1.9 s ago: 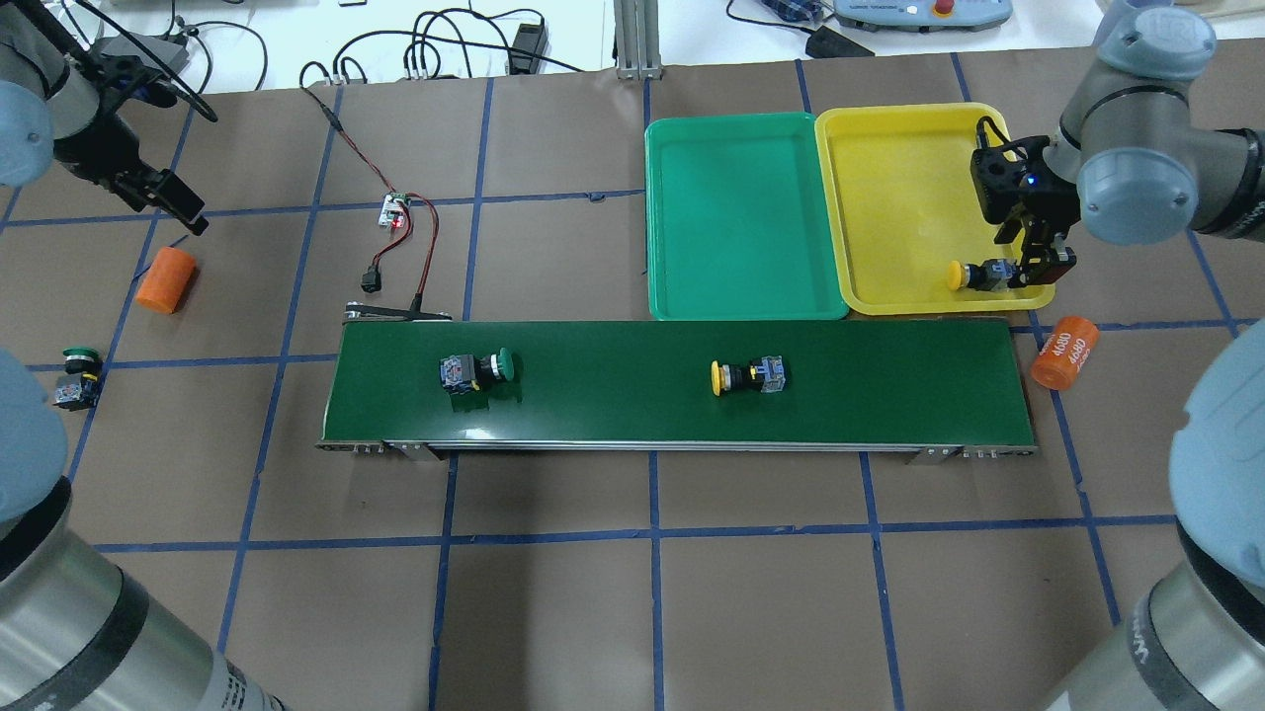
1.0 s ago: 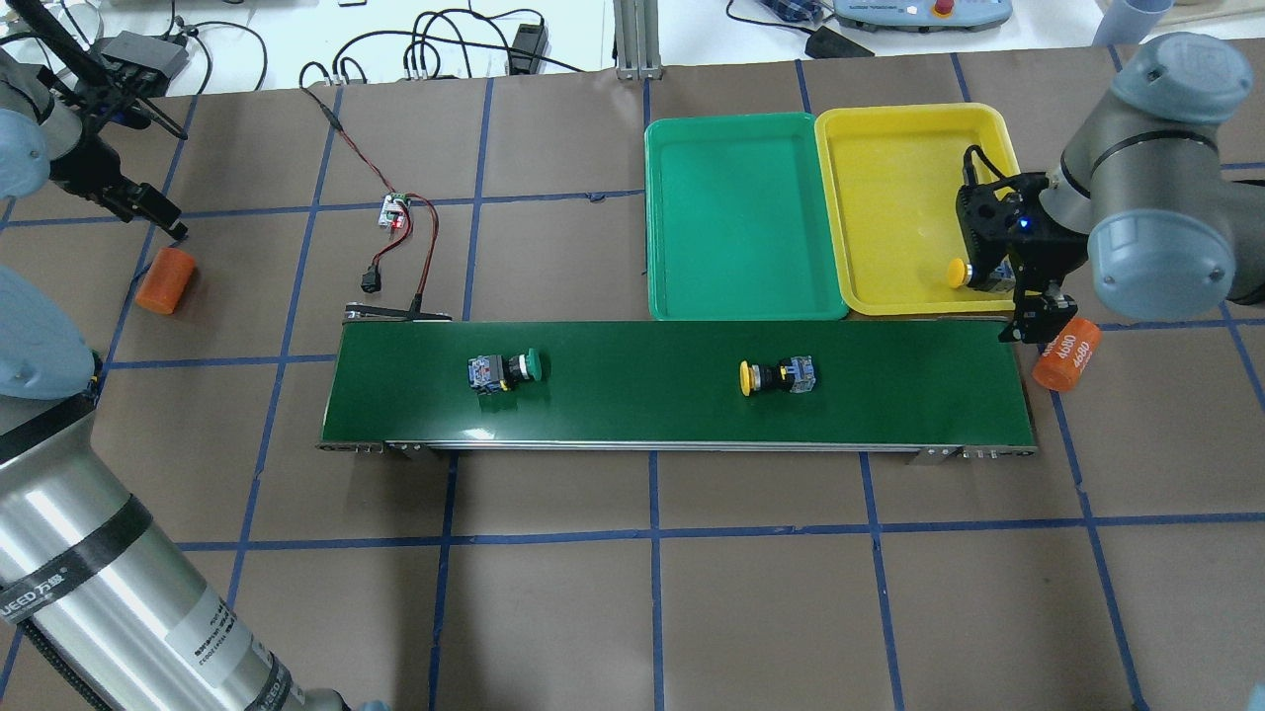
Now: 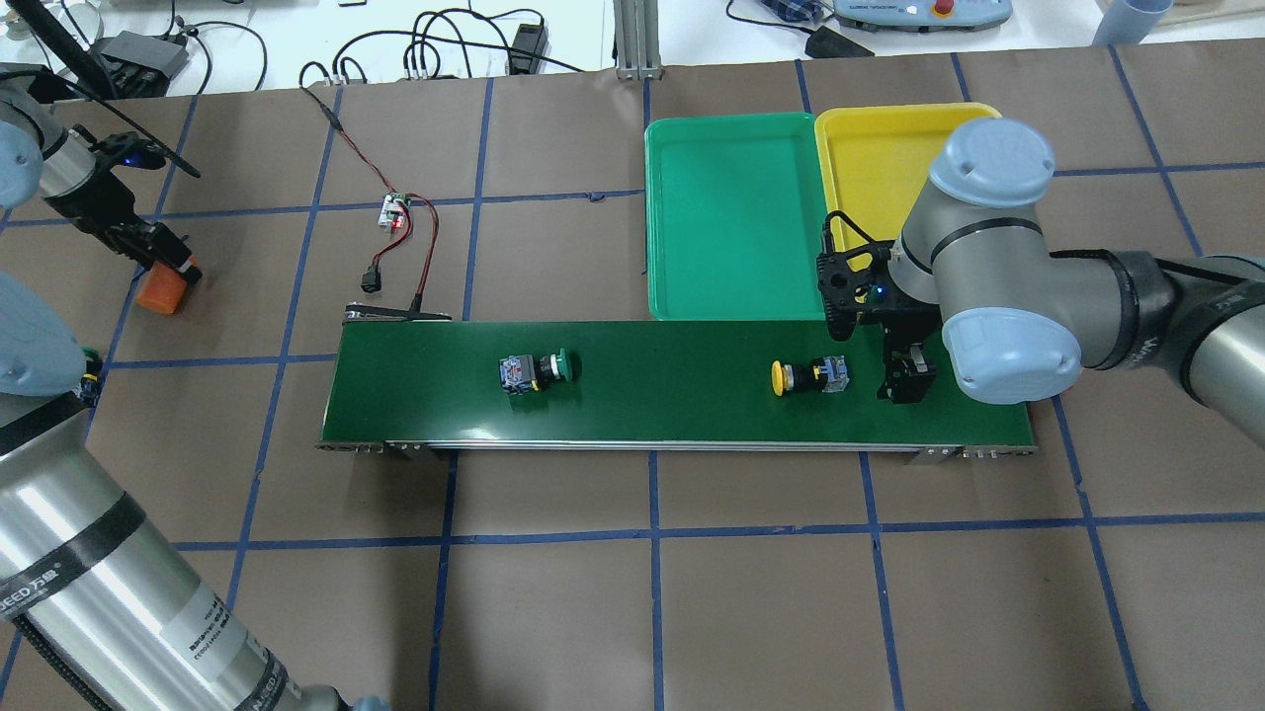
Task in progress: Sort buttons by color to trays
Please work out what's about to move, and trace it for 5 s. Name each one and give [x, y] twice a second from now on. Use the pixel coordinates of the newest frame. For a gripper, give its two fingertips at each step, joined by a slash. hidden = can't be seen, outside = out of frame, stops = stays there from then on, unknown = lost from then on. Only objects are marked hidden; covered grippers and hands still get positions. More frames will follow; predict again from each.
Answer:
plain orange cylinder: [166, 280] [172, 279] [213, 287] [275, 300] [356, 328] [395, 362] [426, 371] [441, 372] [455, 373] [470, 373] [483, 373]
yellow push button: [810, 375] [826, 375] [841, 372] [856, 368] [873, 334] [934, 259] [944, 236] [932, 249] [923, 259] [923, 259] hidden
green push button: [536, 369] [550, 369] [565, 369] [579, 369] [593, 369] [608, 369] [622, 369] [637, 369] [651, 369] [665, 369] [680, 369]
robot's left gripper: [161, 271]/[194, 279] [174, 281]/[195, 286] [191, 274]/[210, 280] [241, 283]/[256, 297] [369, 323]/[369, 350] [409, 355]/[405, 387] [439, 363]/[434, 396] [432, 327]/[426, 391] [240, 297]/[245, 354] [115, 317]/[128, 369] [87, 328]/[115, 369]
robot's right gripper: [884, 393]/[868, 325] [870, 398]/[858, 330] [861, 402]/[849, 335] [864, 388]/[858, 355] [881, 352]/[878, 327] [939, 275]/[937, 252] [953, 251]/[951, 229] [943, 250]/[941, 228] [939, 263]/[934, 222] [949, 290]/[940, 242] [947, 383]/[934, 318]

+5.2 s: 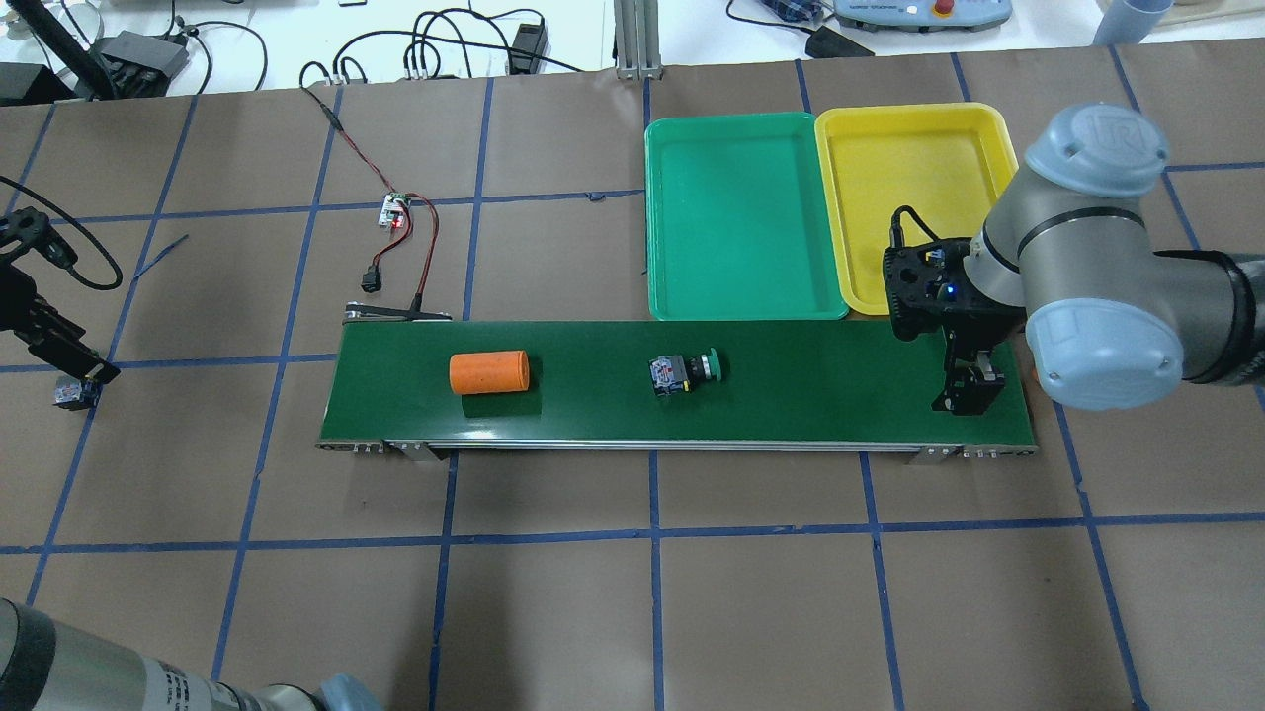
plain orange cylinder: [488, 373] [503, 373] [515, 373] [530, 373] [544, 373] [558, 373] [572, 373] [585, 373] [600, 373] [616, 373] [630, 373]
green push button: [686, 369] [700, 369] [715, 369] [729, 369] [744, 369] [758, 369] [770, 369] [786, 369] [801, 369] [814, 369] [829, 369]
green push button: [77, 379] [77, 379] [77, 379] [77, 378] [77, 377] [77, 376] [73, 358] [101, 334] [177, 325] [297, 335] [384, 360]
robot's left gripper: [80, 339]/[113, 375] [77, 354]/[118, 381] [51, 354]/[95, 380] [41, 377]/[93, 386] [60, 381]/[108, 383] [77, 383]/[105, 384] [68, 365]/[91, 367] [91, 334]/[117, 335] [173, 324]/[201, 323] [291, 347]/[322, 336] [394, 382]/[423, 363]
robot's right gripper: [937, 404]/[923, 334] [916, 415]/[901, 345] [912, 413]/[900, 343] [909, 417]/[900, 346] [908, 418]/[899, 347] [905, 418]/[896, 347] [865, 408]/[853, 338] [853, 405]/[840, 335] stops

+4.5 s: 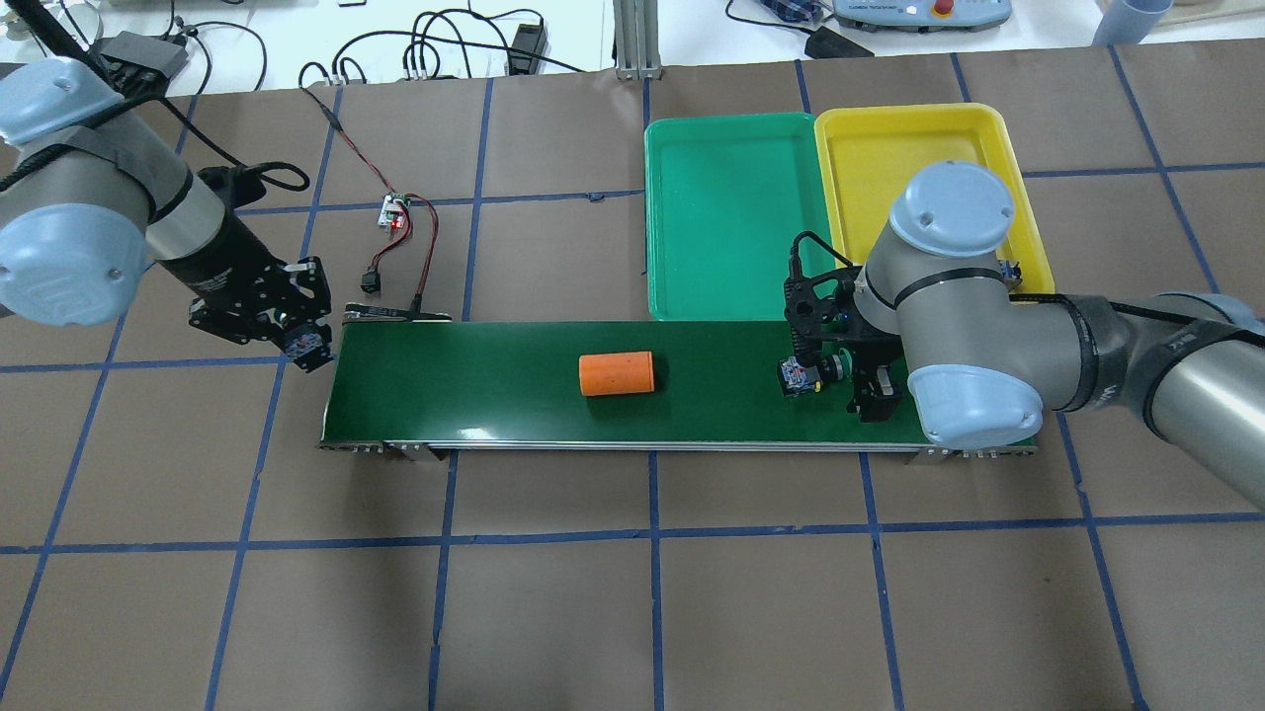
plain orange cylinder: [617, 373] [631, 373] [645, 373] [660, 373] [674, 373] [689, 373] [704, 373] [719, 373] [732, 373] [748, 373] [763, 373]
green push button: [814, 369] [830, 369] [843, 362] [851, 343] [840, 320] [803, 293] [775, 273] stops
green push button: [302, 336] [388, 361] [447, 375] [460, 369] [473, 365] [487, 365] [502, 365] [517, 365] [529, 365] [544, 365] [559, 365]
robot's left gripper: [297, 348]/[328, 337] [398, 384]/[427, 365] [444, 390]/[470, 370] [450, 374]/[478, 353] [416, 355]/[481, 310] [339, 296]/[429, 273] [298, 261]/[397, 253] [301, 245]/[399, 240] [305, 229]/[401, 224] [303, 215]/[400, 210] [302, 214]/[399, 209]
robot's right gripper: [853, 406]/[840, 336] [853, 406]/[840, 337] [853, 401]/[842, 343] [862, 386]/[856, 356] [854, 312]/[849, 284] [815, 275]/[810, 247] [820, 288]/[808, 230] [843, 305]/[830, 241] [903, 360]/[890, 292] [925, 405]/[914, 333] [924, 408]/[914, 336]

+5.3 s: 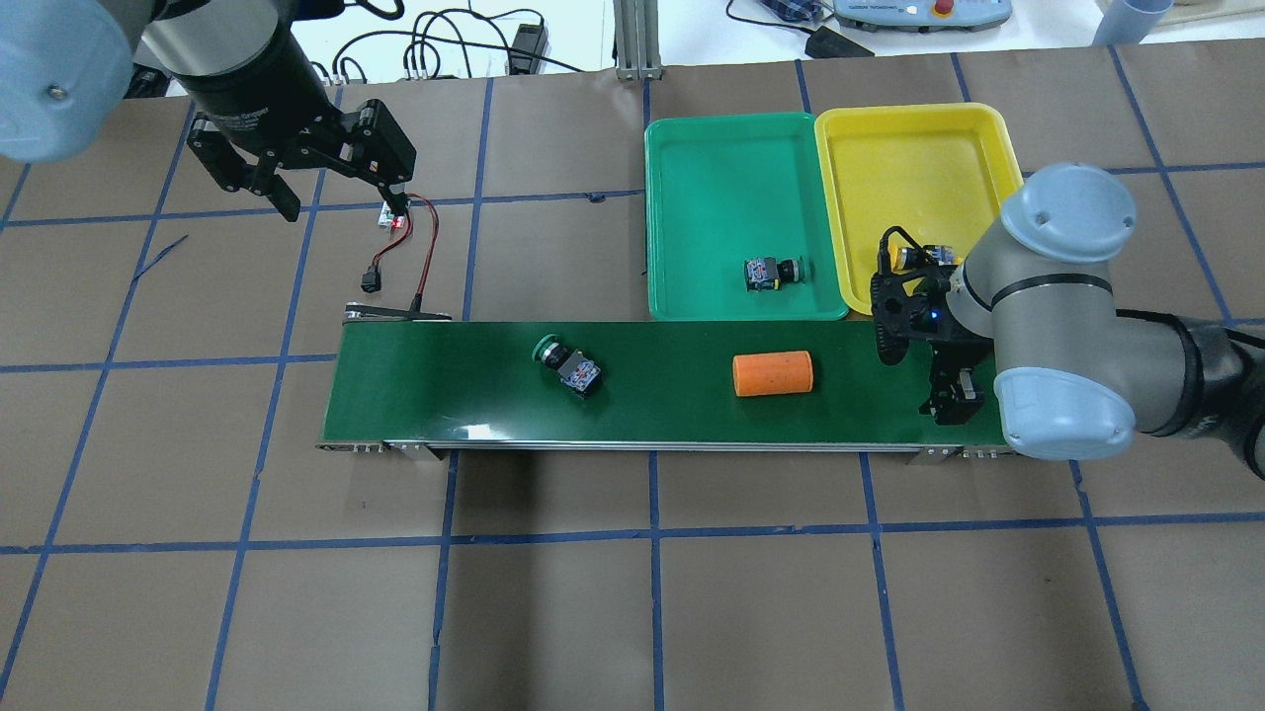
plain orange cylinder: [773, 373] [789, 373] [810, 373] [825, 373] [843, 373] [860, 373] [877, 373] [893, 373] [909, 373] [926, 373] [939, 373]
green push button: [567, 365] [583, 365] [604, 365] [619, 365] [636, 365] [653, 365] [669, 365] [684, 365] [698, 365] [717, 365] [730, 365]

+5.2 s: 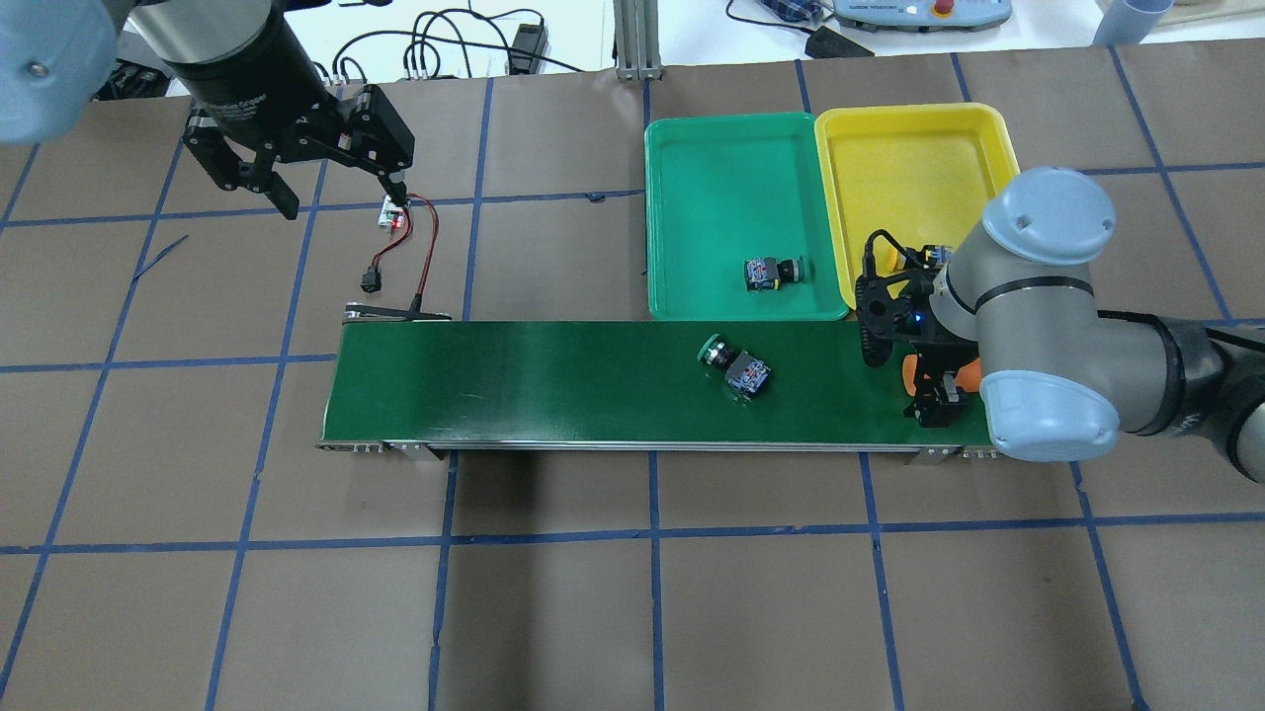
plain orange cylinder: [945, 373] [964, 373] [980, 373] [992, 373] hidden hidden hidden hidden hidden hidden hidden
green push button: [735, 365] [754, 365] [771, 365] [787, 365] [801, 365] [815, 365] [825, 365] [840, 365] [863, 365] [878, 365] [890, 361]
robot's left gripper: [301, 212]/[399, 200] [300, 199]/[398, 186] [299, 195]/[397, 182] [303, 187]/[401, 174] [305, 183]/[403, 172] stops

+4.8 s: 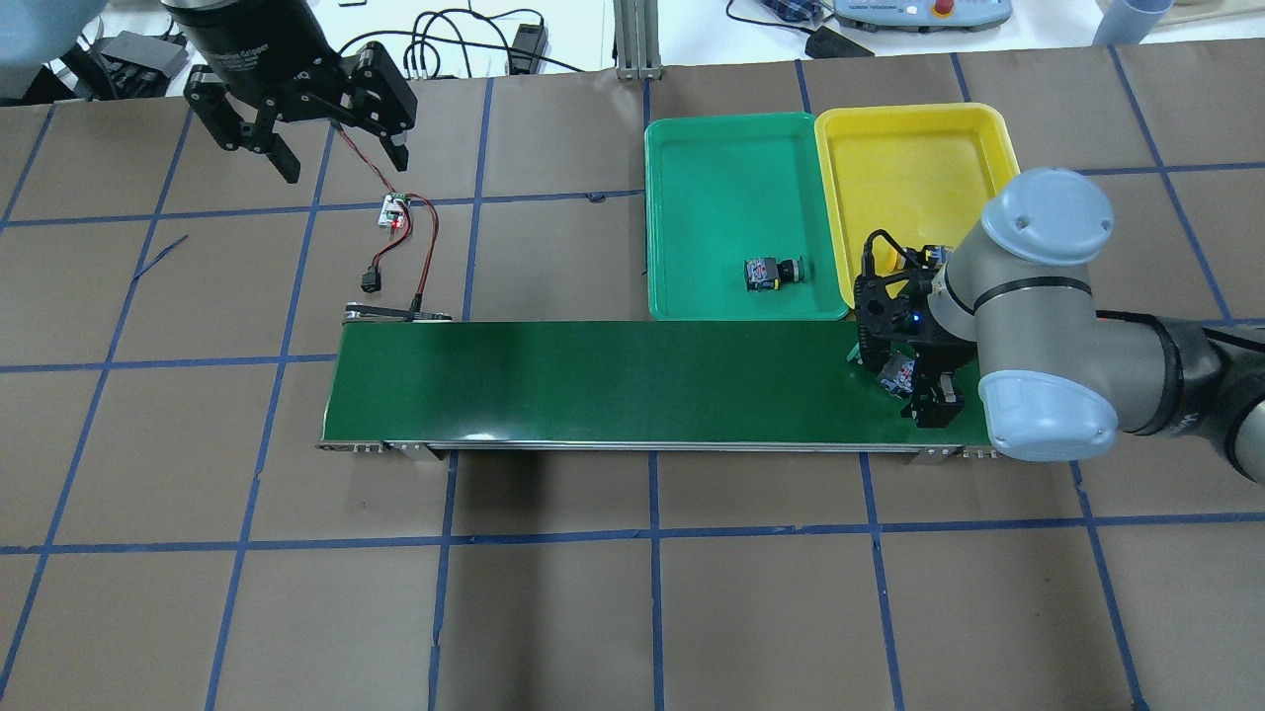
green push button: [888, 365] [894, 355] [900, 345] [868, 332] [803, 319] [737, 305] [706, 298] stops
robot's right gripper: [906, 411]/[898, 340] [905, 410]/[897, 344] [904, 390]/[900, 353] [877, 331]/[872, 295] [760, 303]/[749, 270] [713, 302]/[699, 270] [725, 308]/[699, 250] [754, 292]/[725, 226] [817, 304]/[784, 224] [870, 283]/[872, 188] [866, 241]/[945, 185]

